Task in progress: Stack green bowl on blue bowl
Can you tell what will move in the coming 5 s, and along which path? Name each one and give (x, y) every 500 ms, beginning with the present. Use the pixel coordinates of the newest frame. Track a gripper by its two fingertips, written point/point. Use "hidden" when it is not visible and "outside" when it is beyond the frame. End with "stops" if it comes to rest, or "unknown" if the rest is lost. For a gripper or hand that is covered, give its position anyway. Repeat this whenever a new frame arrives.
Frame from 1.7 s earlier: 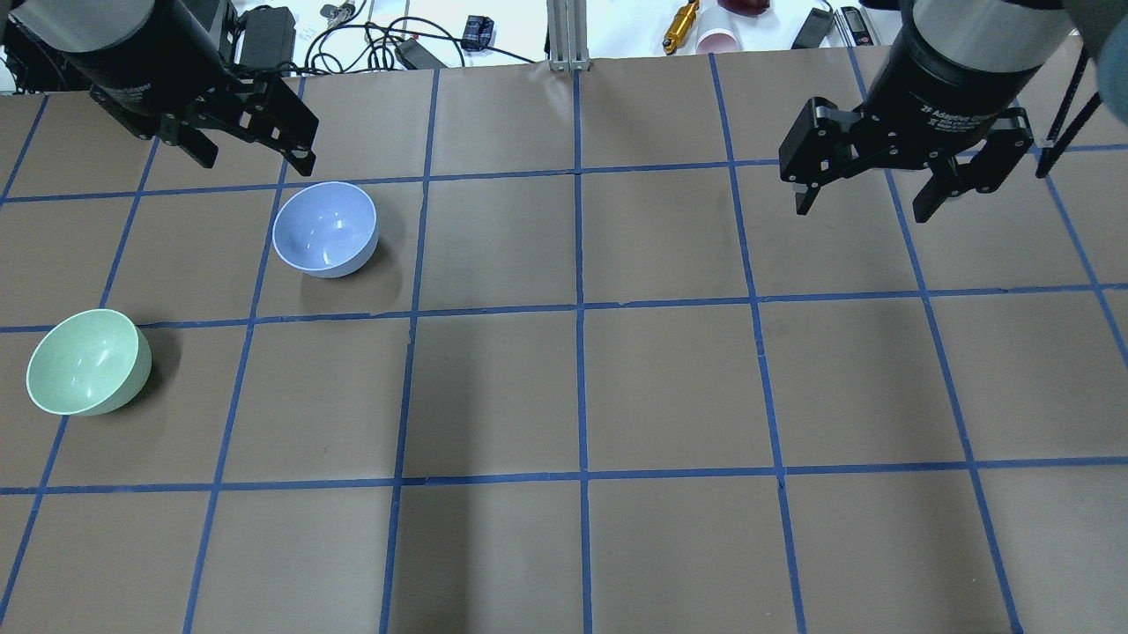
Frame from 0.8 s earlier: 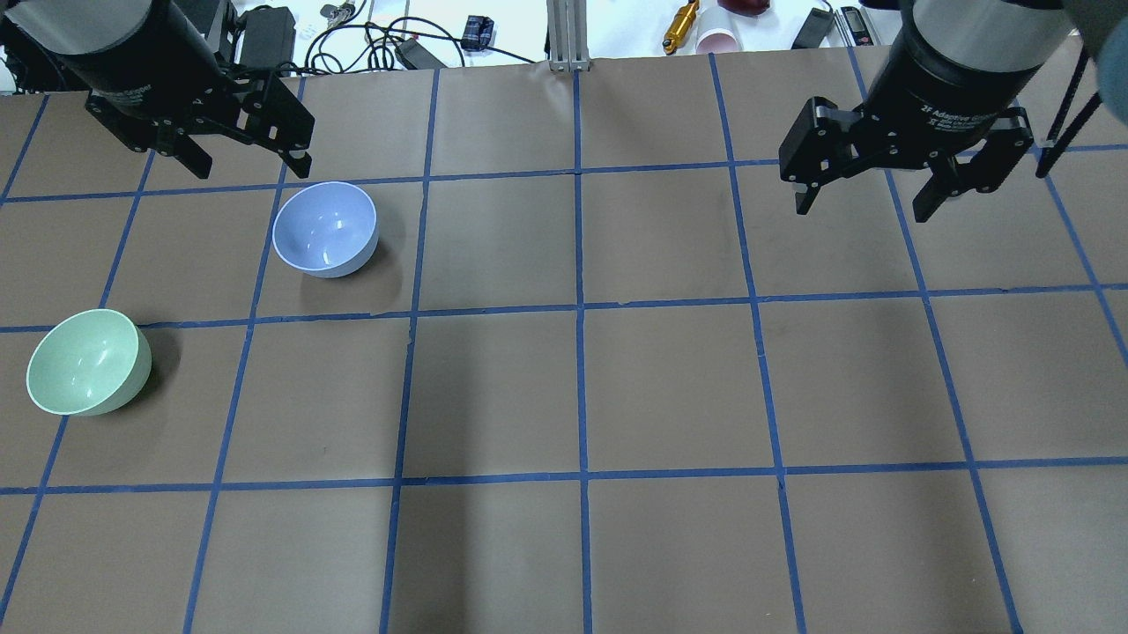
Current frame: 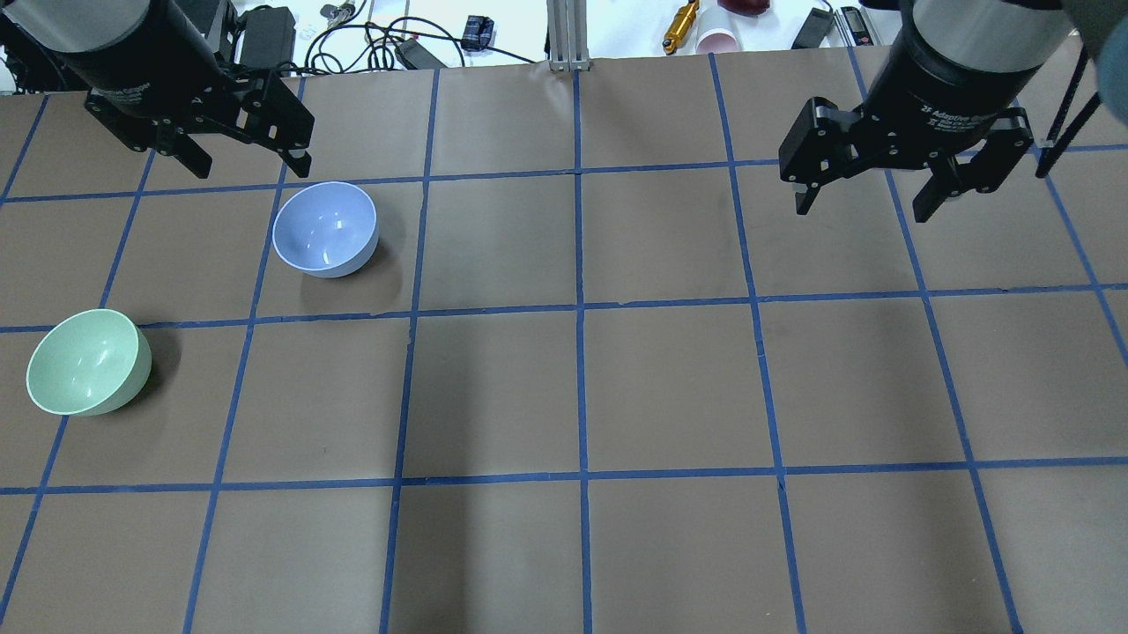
left gripper: (204, 176)/(303, 174) (192, 179)/(290, 176) (155, 196)/(251, 188) (76, 238)/(165, 224) (20, 280)/(101, 267) (0, 320)/(73, 308) (0, 357)/(69, 346) (0, 374)/(74, 364) (2, 387)/(81, 377) (13, 391)/(89, 385) (33, 394)/(82, 389)

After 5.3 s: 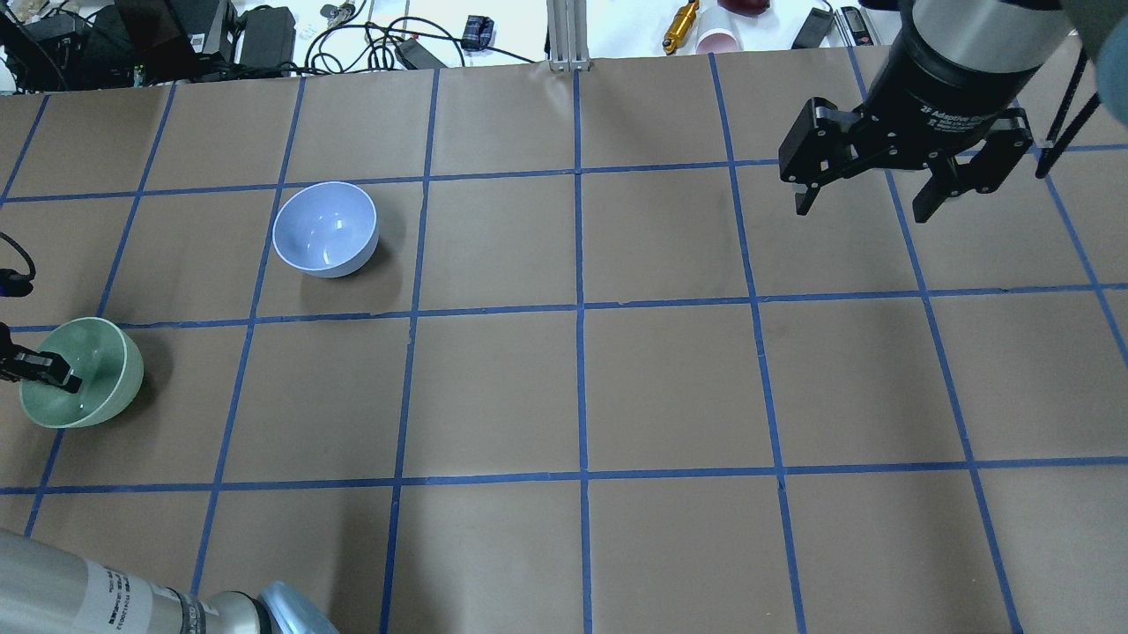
green bowl: (81, 373) (84, 375) (88, 373) (88, 372) (90, 370) (81, 351) (94, 315) (118, 274) (187, 220) (242, 192) (279, 183)
left gripper: (56, 394)/(78, 389) (54, 394)/(75, 389) (51, 391)/(72, 386) (50, 388)/(70, 383) (51, 386)/(72, 381) (39, 370)/(60, 365) (50, 337)/(71, 332) (72, 298)/(93, 293) (137, 248)/(158, 242) (192, 220)/(214, 216) (229, 210)/(250, 206)

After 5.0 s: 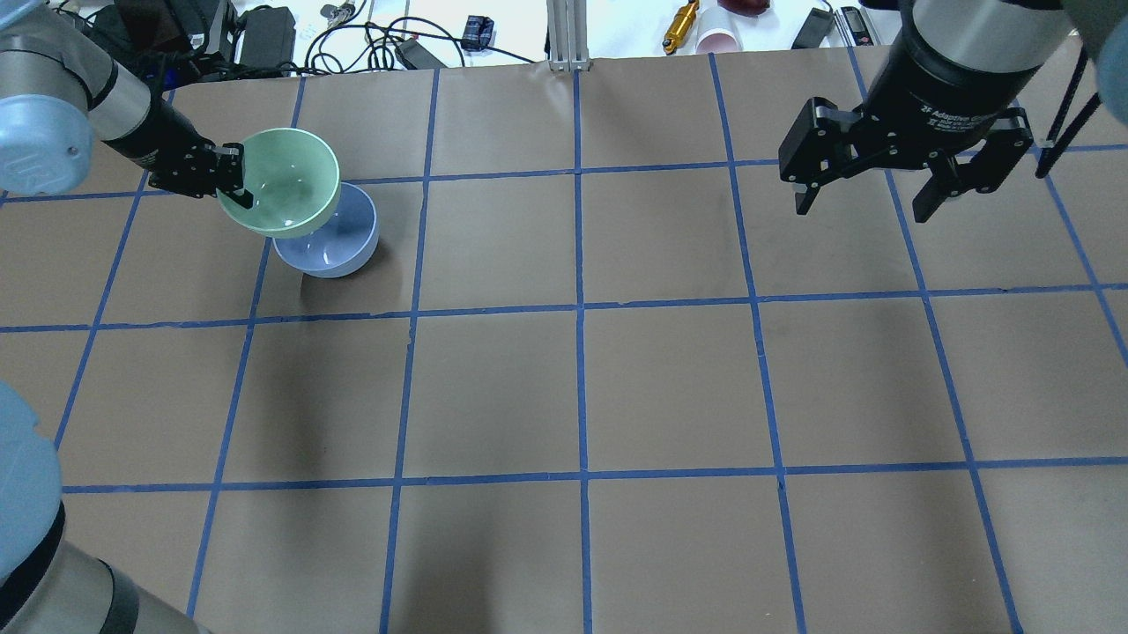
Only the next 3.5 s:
green bowl: (279, 183) (288, 190) (293, 198) (308, 212) (317, 220) stops
left gripper: (229, 210)/(250, 206) (239, 216)/(260, 212) (243, 222)/(265, 218) (238, 223)/(273, 214) (223, 218)/(281, 204) (213, 194)/(287, 188) (239, 187)/(328, 188) (247, 189)/(343, 195)

